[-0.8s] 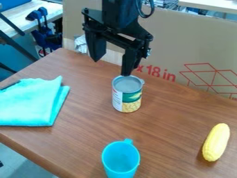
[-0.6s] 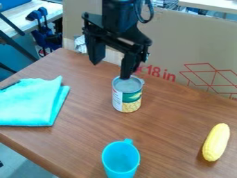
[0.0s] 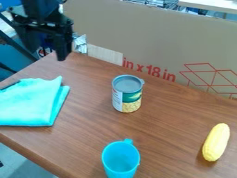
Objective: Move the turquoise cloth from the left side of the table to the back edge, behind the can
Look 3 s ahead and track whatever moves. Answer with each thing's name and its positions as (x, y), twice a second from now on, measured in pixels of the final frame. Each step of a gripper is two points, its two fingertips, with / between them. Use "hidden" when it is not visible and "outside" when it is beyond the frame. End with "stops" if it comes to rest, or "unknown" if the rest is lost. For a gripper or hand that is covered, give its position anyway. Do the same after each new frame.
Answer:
turquoise cloth: (25, 102) (25, 102) (25, 102) (25, 102) (29, 98) (56, 85) (85, 71)
black robot gripper: (33, 52)/(61, 60) (18, 64)/(45, 70) (5, 82)/(30, 86) (6, 98)/(27, 101) (12, 96)/(31, 100) (42, 79)/(60, 85) (79, 58)/(96, 64)

